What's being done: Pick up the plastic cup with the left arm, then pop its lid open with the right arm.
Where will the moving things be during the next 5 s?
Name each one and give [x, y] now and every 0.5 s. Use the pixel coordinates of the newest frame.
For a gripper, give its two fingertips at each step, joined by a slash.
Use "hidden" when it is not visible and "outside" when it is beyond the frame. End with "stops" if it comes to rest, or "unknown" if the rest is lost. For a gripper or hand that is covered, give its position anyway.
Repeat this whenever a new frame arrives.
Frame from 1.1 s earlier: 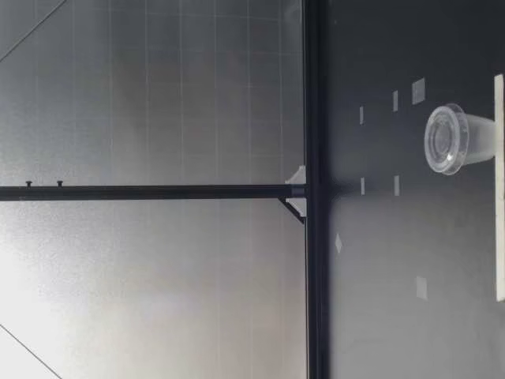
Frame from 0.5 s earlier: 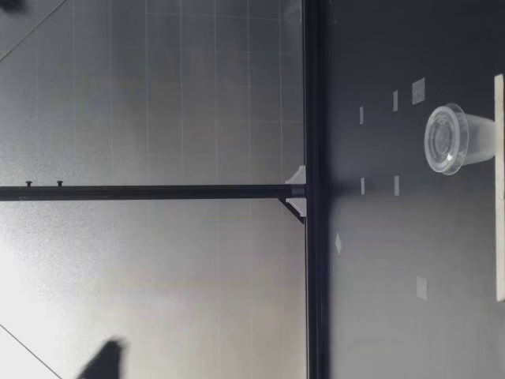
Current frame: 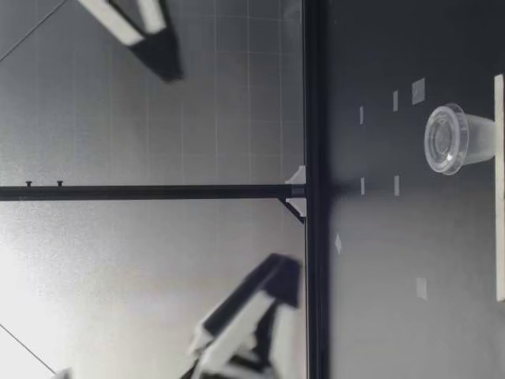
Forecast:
clear plastic cup: [463, 139] [463, 139] [463, 139] [463, 139] [461, 144] [461, 142] [431, 144] [366, 150] [256, 150] [216, 151] [225, 154]
clear plastic lid: [445, 139] [445, 139] [445, 139] [445, 139] [445, 139] [453, 129] [426, 128] [361, 136] [247, 139] hidden hidden
left gripper: [295, 260]/[277, 255] [411, 228]/[380, 226] [458, 196]/[421, 197] [484, 165]/[444, 172] [496, 150]/[453, 161] [498, 140]/[454, 154] [465, 139]/[421, 153] [400, 143]/[359, 156] [288, 137]/[259, 152] [251, 135]/[225, 152] [264, 135]/[233, 155]
right gripper: [175, 79]/[170, 81] [334, 130]/[330, 130] [397, 130]/[393, 130] [422, 127]/[417, 127] [433, 122]/[429, 123] [438, 120]/[434, 121] [379, 101]/[373, 101] [297, 81]/[282, 80] [274, 112]/[223, 108] [191, 95]/[138, 77] [68, 47]/[36, 8]

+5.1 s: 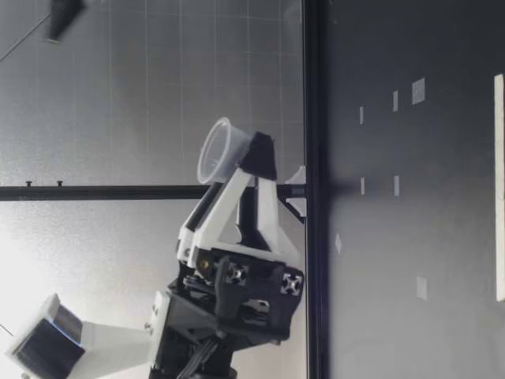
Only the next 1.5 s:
right gripper: [54, 41]/[24, 0] [81, 38]/[44, 8] [105, 40]/[78, 13] [121, 41]/[103, 16]

